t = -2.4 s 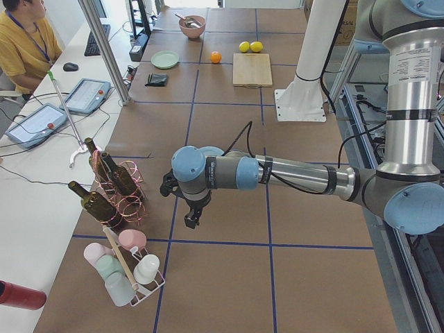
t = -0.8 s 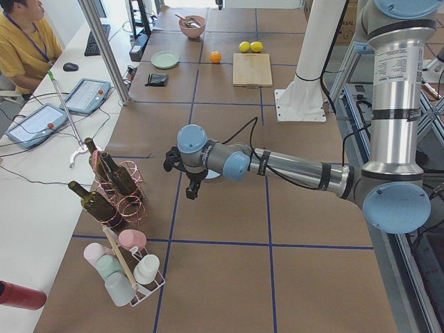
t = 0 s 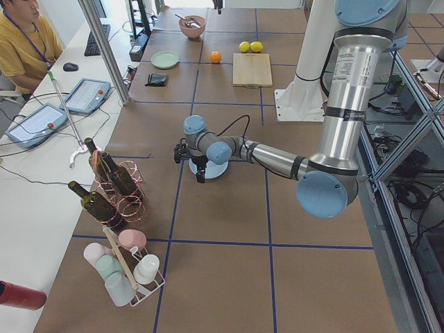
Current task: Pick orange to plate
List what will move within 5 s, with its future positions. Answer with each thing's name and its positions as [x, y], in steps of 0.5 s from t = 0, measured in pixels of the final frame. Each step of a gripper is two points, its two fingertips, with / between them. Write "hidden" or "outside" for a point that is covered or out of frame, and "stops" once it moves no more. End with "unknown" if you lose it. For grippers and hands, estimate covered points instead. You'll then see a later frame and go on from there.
light blue plate: [209, 162] [207, 149] [206, 137] [204, 124] [211, 113] [219, 102] stops
left gripper: [201, 182]/[203, 181] [201, 168]/[203, 167] [201, 154]/[203, 152] [201, 139]/[203, 138] [209, 127]/[211, 125] [218, 114]/[220, 113] [219, 113]/[221, 111] stops
right gripper: [219, 14]/[221, 13] [218, 14]/[220, 13] [217, 13]/[219, 13] [217, 13]/[219, 13] [216, 13]/[219, 12] [216, 13]/[219, 12] [216, 20]/[217, 19] [214, 31]/[216, 29] [214, 41]/[215, 38] [214, 48]/[215, 45] [214, 56]/[216, 52]

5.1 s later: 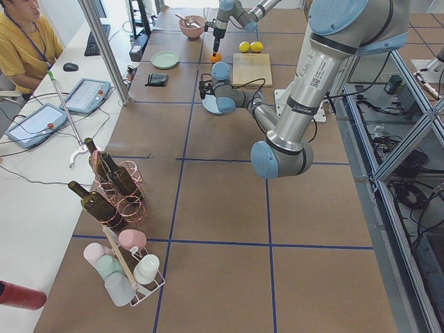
orange fruit: [216, 58] [216, 57] [215, 57] [215, 57] hidden hidden [219, 98] [219, 98] [219, 98] hidden hidden
left gripper: [219, 111]/[223, 109] [219, 110]/[223, 108] [220, 110]/[223, 108] [220, 109]/[223, 107] [218, 103]/[222, 101] [216, 97]/[220, 95] [216, 96]/[220, 94] [216, 96]/[220, 94] [216, 96]/[220, 94] [212, 104]/[216, 102] [206, 119]/[210, 117]
right gripper: [214, 58]/[216, 53] [215, 58]/[216, 54] [216, 58]/[217, 54] [217, 59]/[218, 54] [218, 71]/[218, 66] [218, 84]/[219, 79] [219, 96]/[220, 92] [220, 100]/[220, 95] [220, 100]/[221, 95] [220, 79]/[221, 74] [220, 51]/[221, 48]

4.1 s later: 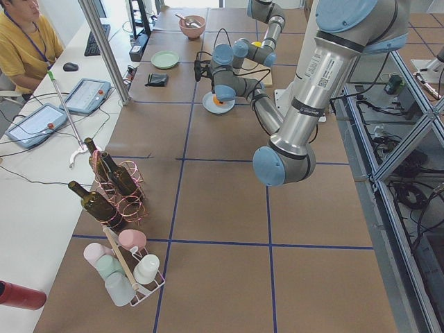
left gripper: [216, 96]/[220, 94] [211, 107]/[215, 105] [201, 130]/[206, 128] [179, 181]/[184, 180] [177, 198]/[183, 196] [178, 210]/[184, 208] [181, 220]/[187, 218] [186, 225]/[192, 222] [184, 224]/[190, 221] [183, 222]/[189, 220] [181, 221]/[187, 219]
right gripper: [220, 101]/[221, 95] [220, 73]/[221, 69] [219, 45]/[220, 42] [214, 16]/[216, 15] outside outside outside outside outside outside outside

